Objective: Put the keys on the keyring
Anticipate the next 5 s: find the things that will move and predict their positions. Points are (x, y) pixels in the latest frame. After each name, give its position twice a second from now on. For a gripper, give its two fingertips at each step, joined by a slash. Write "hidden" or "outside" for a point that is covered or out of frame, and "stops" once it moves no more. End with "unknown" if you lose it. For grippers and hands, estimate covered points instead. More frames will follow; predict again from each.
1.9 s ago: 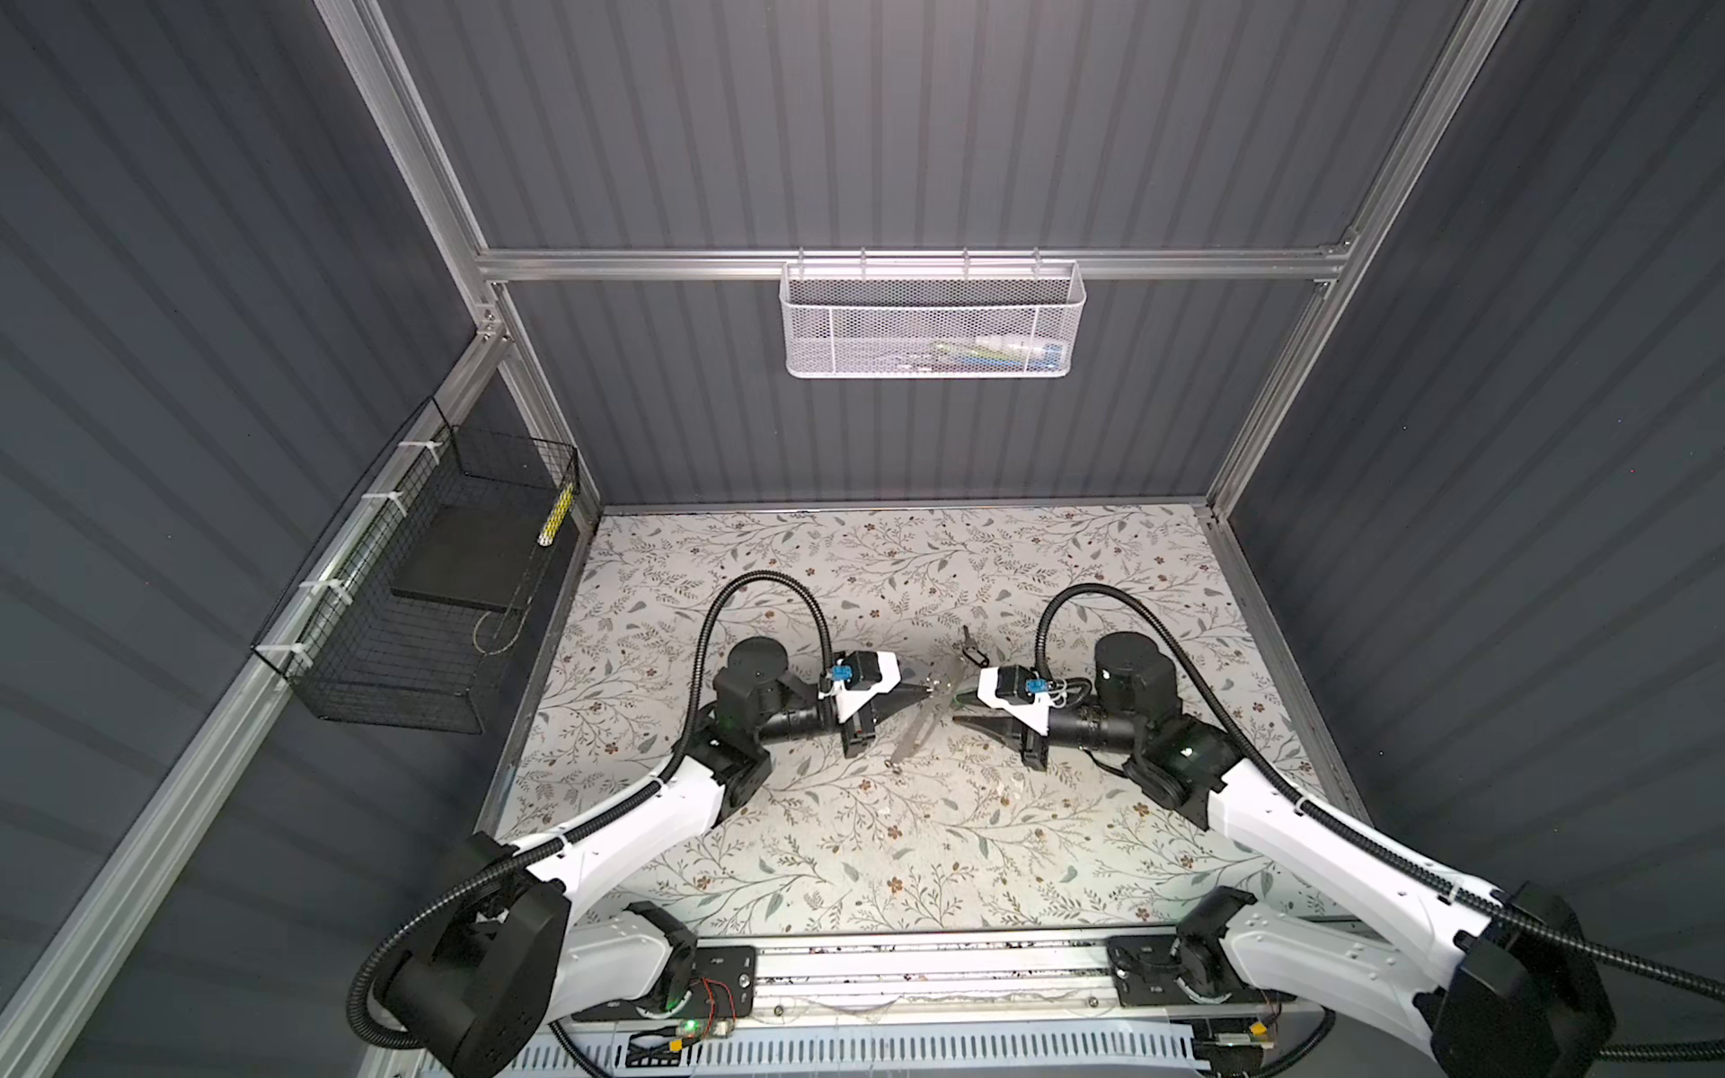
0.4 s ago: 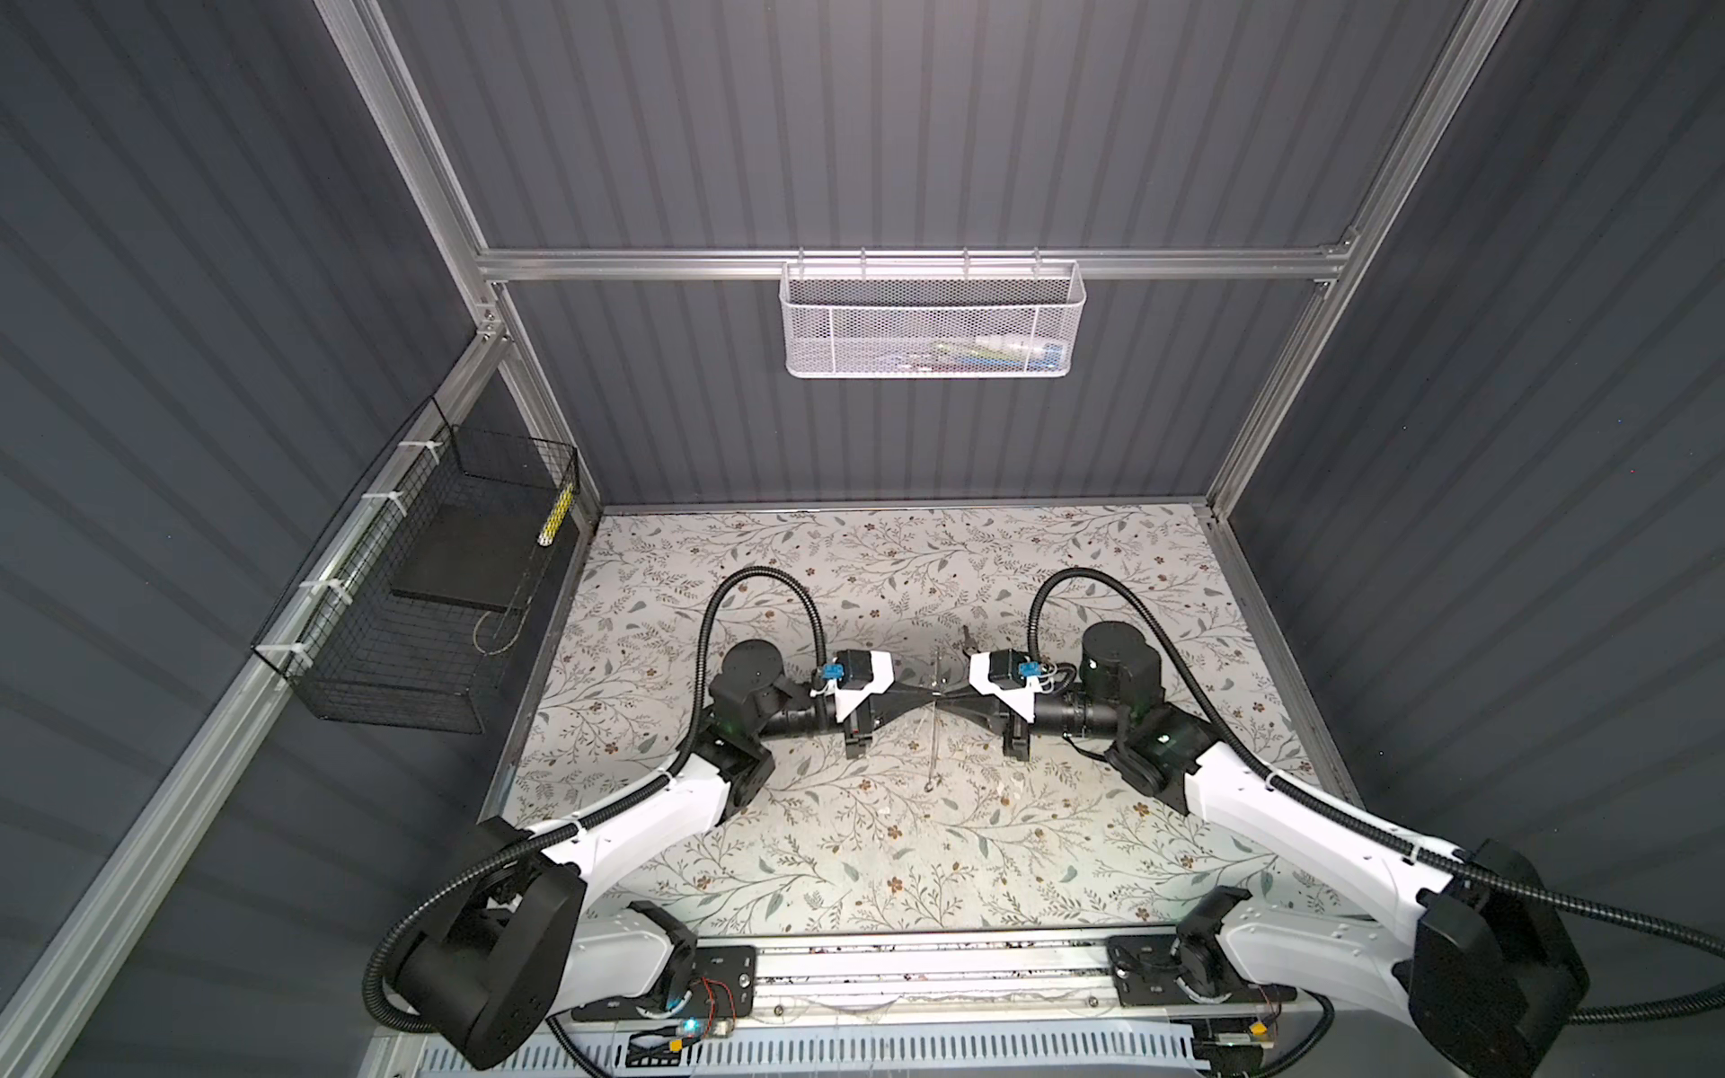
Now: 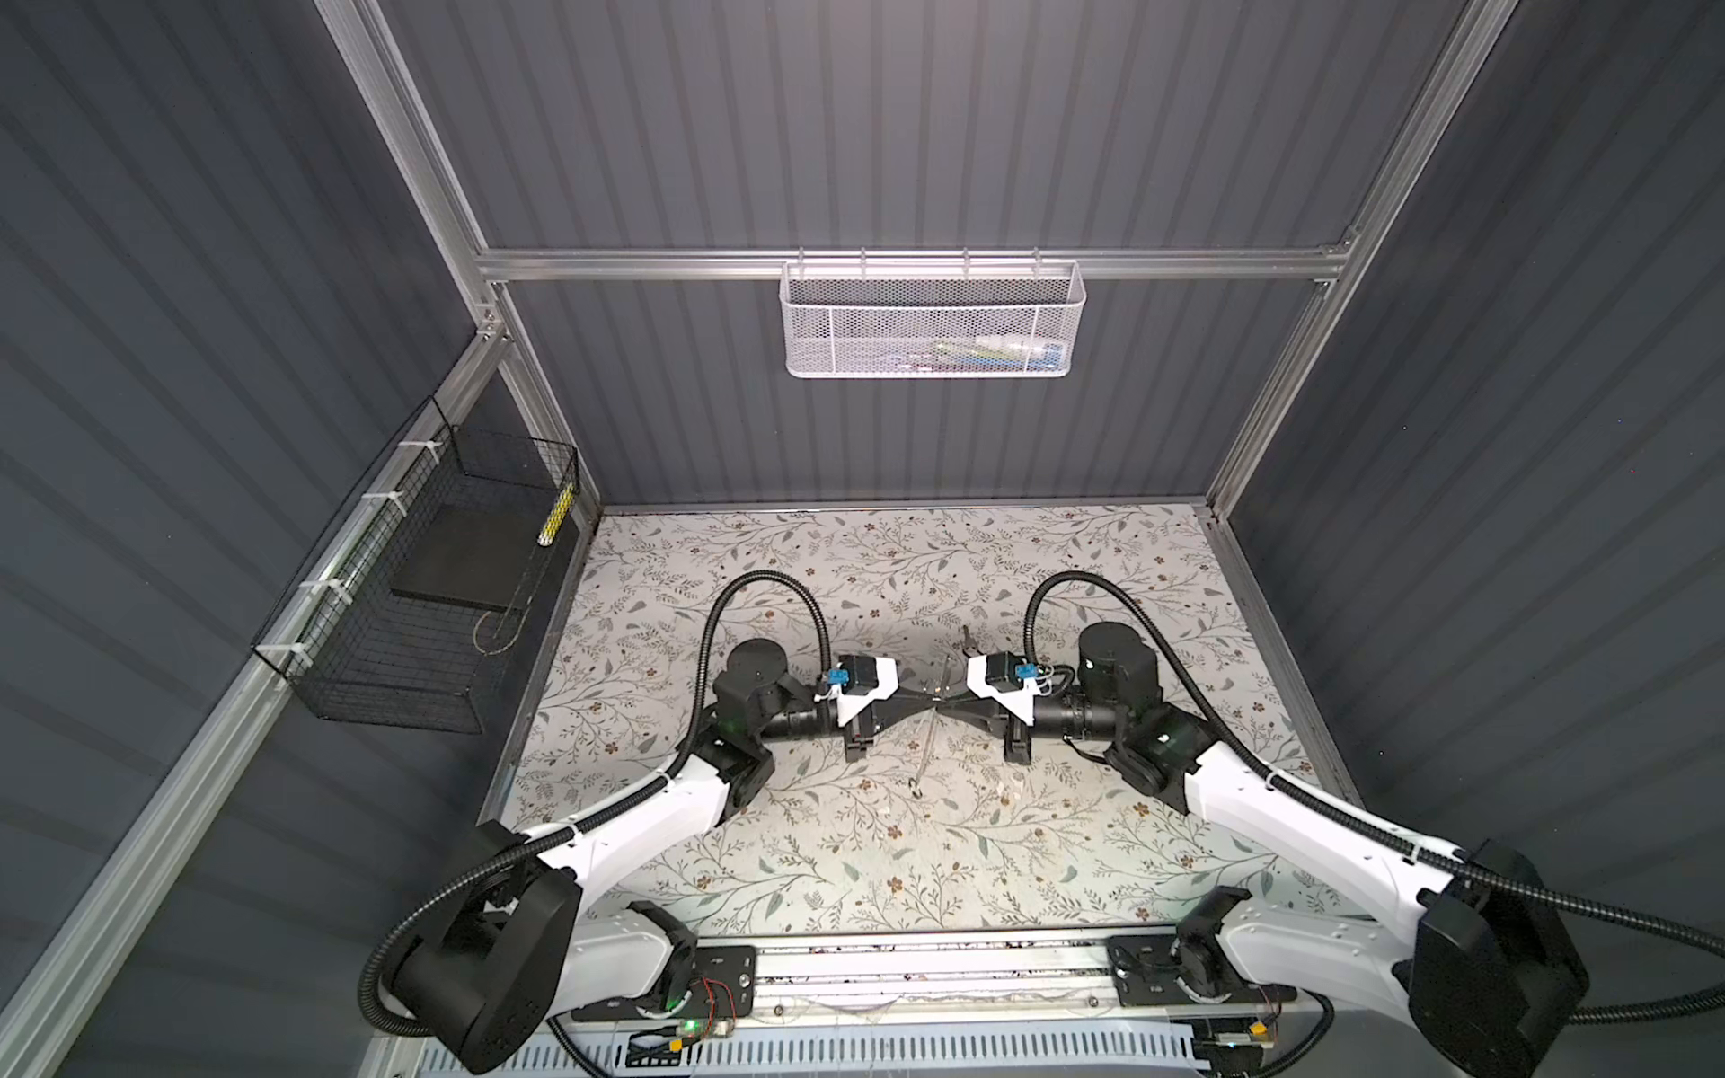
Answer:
robot's left gripper: (934, 699)/(934, 701) (918, 697)/(921, 715) (934, 705)/(936, 724) (942, 709)/(943, 720) (944, 716)/(944, 716) (942, 694)/(942, 694) (947, 687)/(947, 687) (949, 686)/(949, 686) (950, 690)/(950, 690) (925, 663)/(933, 699) (907, 684)/(912, 716)
robot's right gripper: (938, 708)/(938, 707) (947, 717)/(947, 716) (950, 725)/(950, 724) (949, 727)/(949, 726) (950, 725)/(950, 723) (978, 729)/(982, 708) (963, 705)/(967, 685) (955, 699)/(957, 688) (953, 697)/(954, 690) (952, 704)/(952, 703) (944, 712)/(945, 711)

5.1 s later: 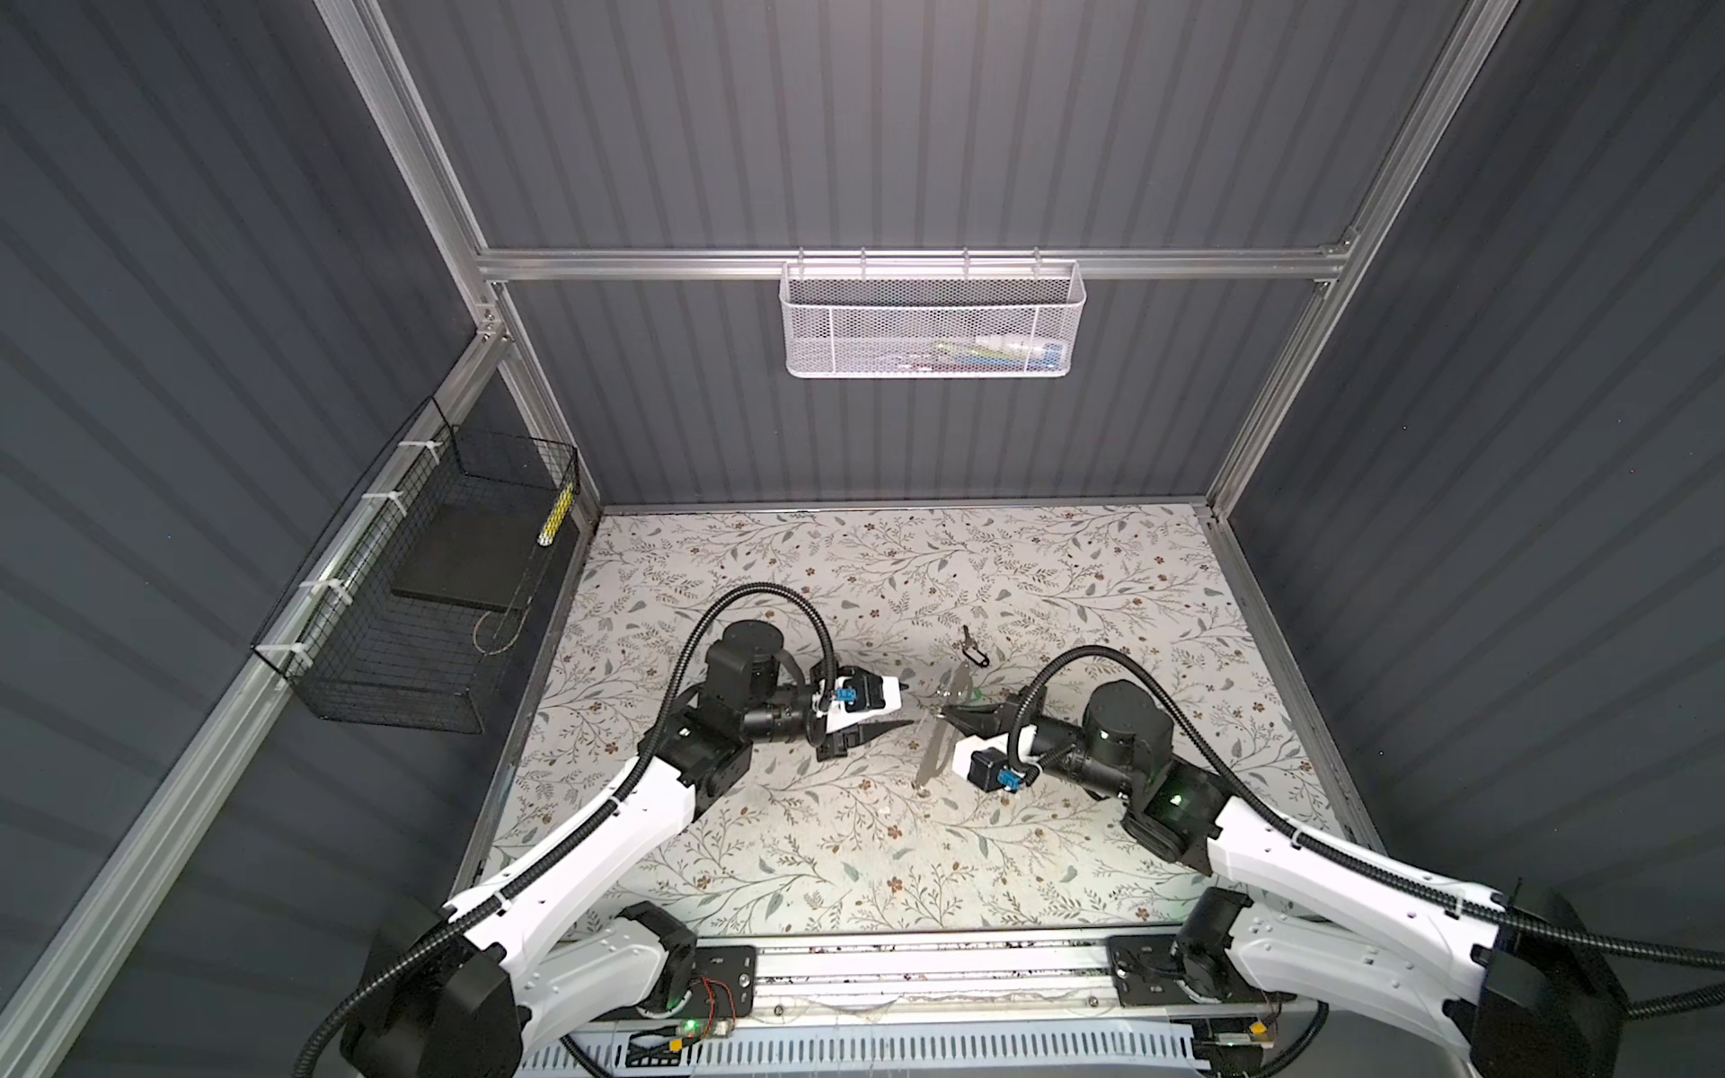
robot's left gripper: (906, 689)/(910, 719) (919, 705)/(920, 728) (935, 707)/(936, 725) (939, 715)/(939, 717) (940, 694)/(940, 694) (946, 681)/(946, 682) (947, 680)/(947, 680) (947, 687)/(947, 687) (948, 708)/(948, 708) (947, 709)/(947, 709) (943, 692)/(943, 692)
robot's right gripper: (944, 711)/(944, 710) (944, 701)/(944, 701) (942, 709)/(943, 708) (941, 710)/(941, 709) (973, 699)/(982, 676) (963, 715)/(968, 697) (952, 704)/(957, 685) (951, 707)/(955, 687) (956, 714)/(959, 688) (973, 720)/(976, 699) (979, 720)/(988, 701)

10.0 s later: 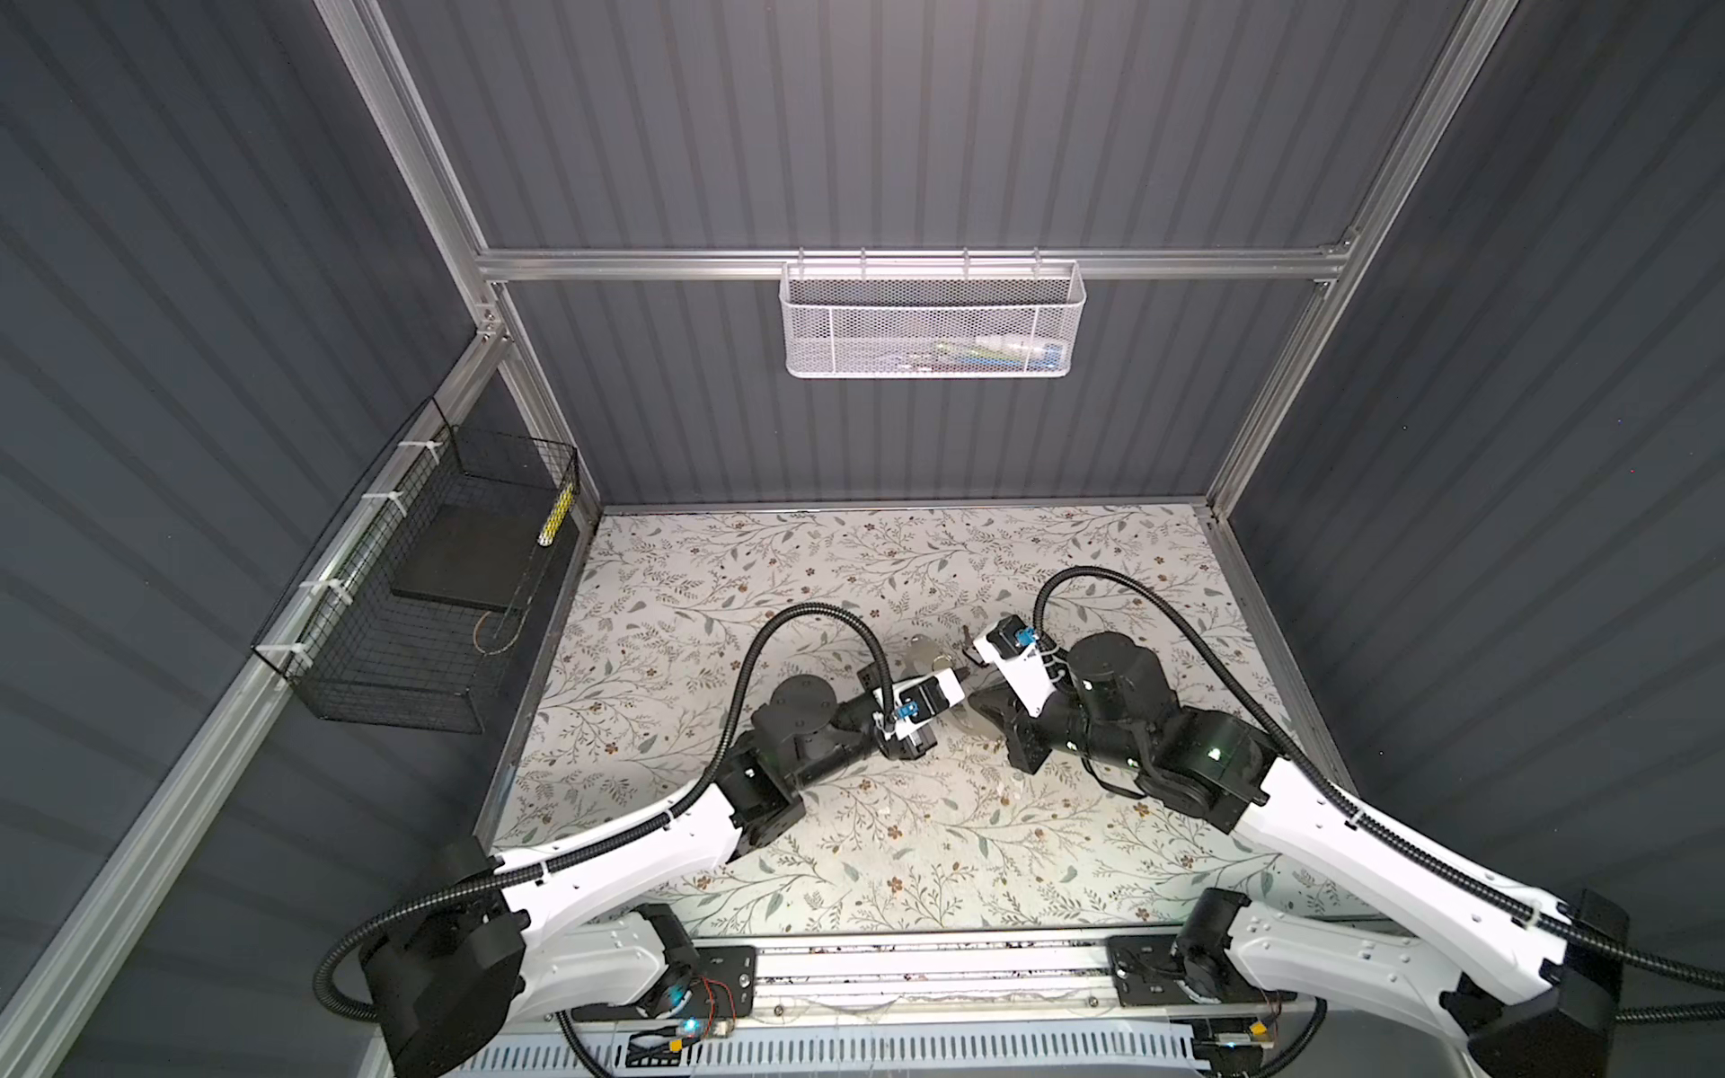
metal plate with keyring: (949, 690) (943, 693) (941, 693) (938, 685) (938, 676) (941, 676) (957, 685) (967, 702) (969, 717) stops
robot's right gripper: (971, 700)/(972, 699) (963, 703)/(964, 703) (963, 704)/(963, 704) (956, 697)/(956, 697) (957, 690)/(957, 690) (960, 691)/(961, 690) (958, 699)/(976, 677) (995, 682)/(1006, 664) (977, 704)/(982, 690) stops

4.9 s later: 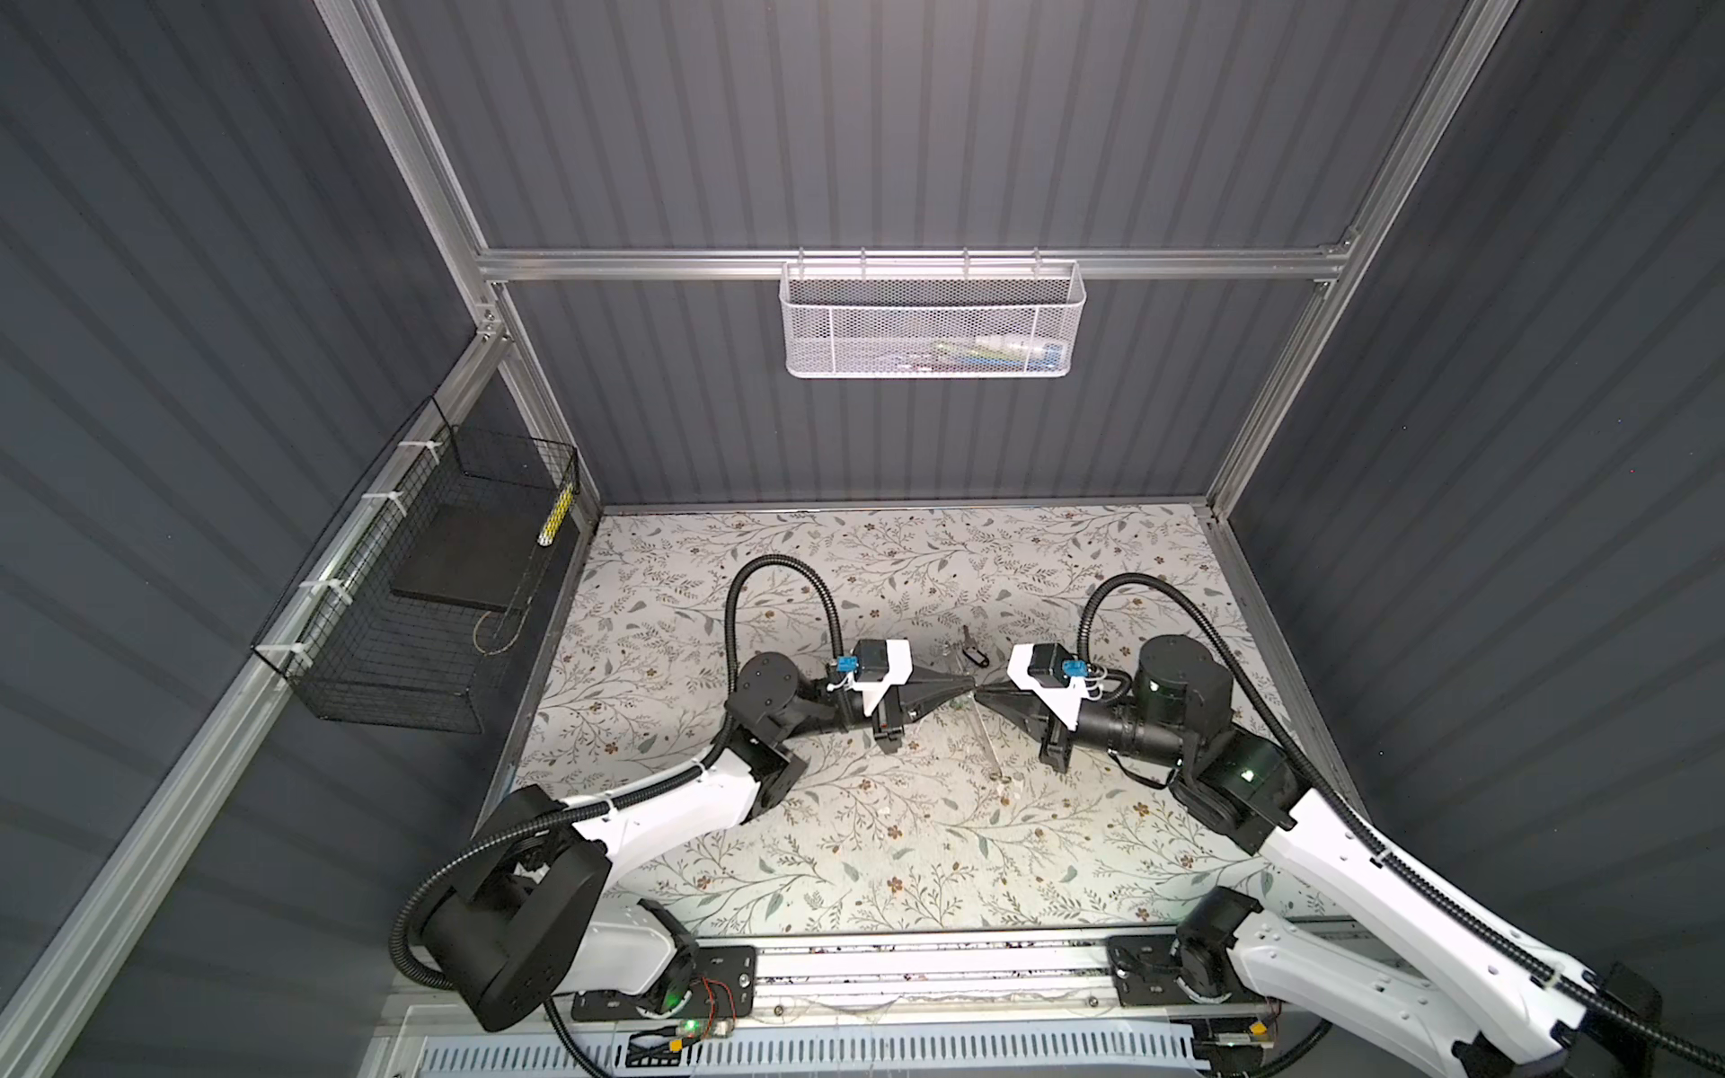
metal plate with keyring: (976, 722) (979, 729) (982, 735) (987, 733) (988, 735) (989, 737) (990, 736) (993, 732) (990, 724) (968, 708) (965, 680)
robot's left gripper: (975, 684)/(975, 684) (972, 674)/(974, 691) (958, 663)/(959, 688) (969, 708)/(967, 730) (974, 705)/(974, 721) (982, 705)/(982, 707) (985, 704)/(985, 711) (988, 699)/(987, 719) (986, 701)/(986, 707) (972, 681)/(972, 681) (972, 643)/(972, 643)
robot's right gripper: (975, 697)/(977, 691) (980, 703)/(980, 702) (990, 715)/(990, 714) (988, 718)/(989, 718) (989, 718)/(989, 718) (989, 717)/(989, 717) (991, 718)/(991, 717) (994, 713)/(995, 712) (992, 711)/(992, 711) (1006, 715)/(1020, 689) (984, 695)/(1007, 674)

